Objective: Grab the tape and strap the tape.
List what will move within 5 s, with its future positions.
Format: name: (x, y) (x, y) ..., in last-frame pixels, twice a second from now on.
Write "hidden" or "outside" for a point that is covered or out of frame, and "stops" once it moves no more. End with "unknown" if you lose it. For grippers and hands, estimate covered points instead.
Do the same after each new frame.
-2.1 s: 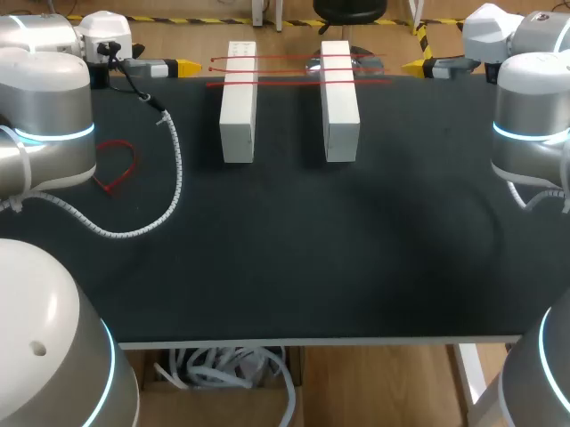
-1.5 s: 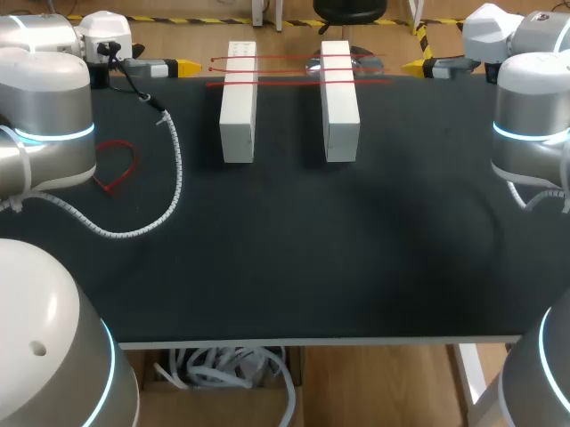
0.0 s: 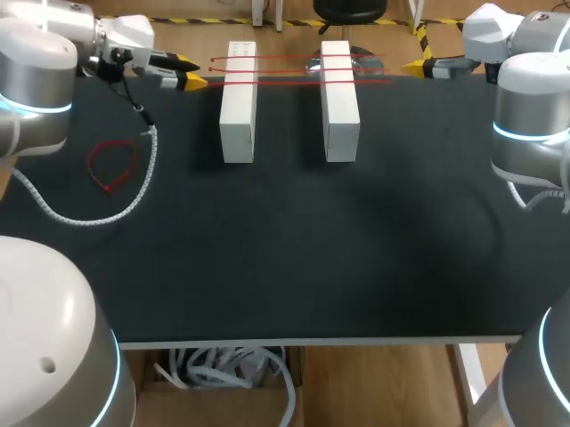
robot's left gripper: (196, 73) (200, 69) (202, 71) (204, 74) (207, 77) (208, 82) stops

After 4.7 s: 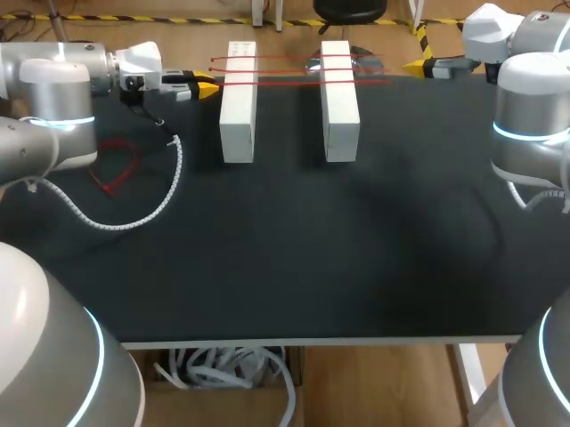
red zip tie: (298, 83) (298, 83) (298, 83) (297, 76) (297, 75) (295, 74) (294, 56) (300, 20) (307, 9) (322, 4) (357, 2)
robot's left gripper: (210, 83) (209, 83) (209, 83) (208, 83) (208, 83) (208, 66) (211, 38) (225, 9) (234, 5) outside outside

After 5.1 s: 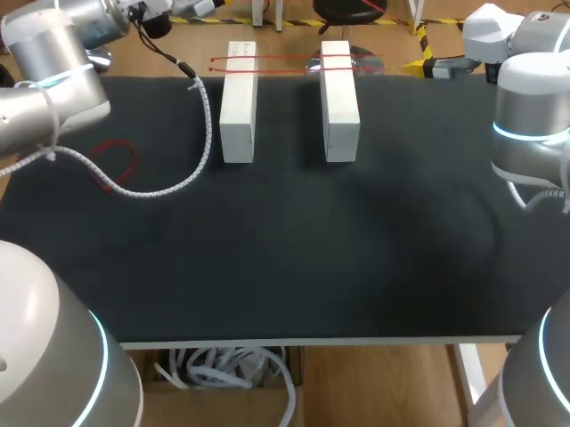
robot's right gripper: (432, 46) (432, 46) (432, 46) (432, 46) (449, 40) (444, 34) (445, 18) (431, 15) (414, 18) (414, 17) (420, 4)

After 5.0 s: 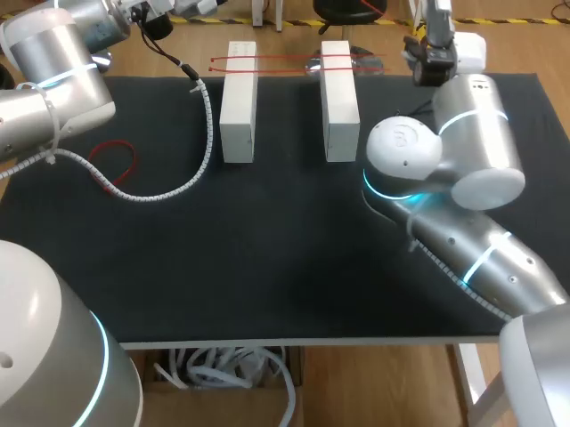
red zip tie: (366, 2) (367, 2) (371, 2) (376, 2) hidden (392, 1) (391, 1) (390, 1) (372, 2) (347, 5) (343, 10)

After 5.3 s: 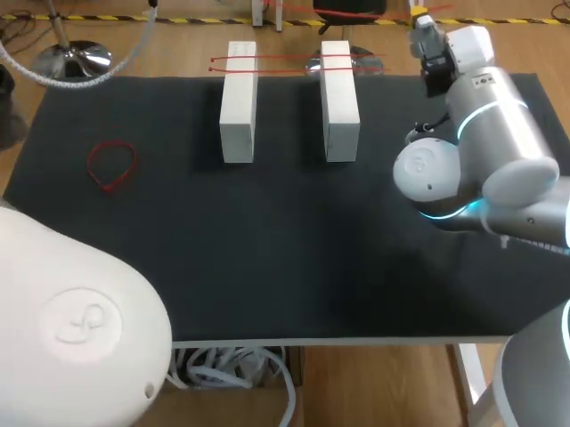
red zip tie: (341, 13) (335, 26) (332, 32) (330, 39) (328, 45) (328, 49) (328, 52) (327, 53) (327, 53) (325, 52) (319, 49)
robot's right gripper: (417, 15) (410, 14) (407, 17) (406, 21) (408, 24) (396, 12) (381, 7) (379, 7) (382, 7) (377, 3) outside

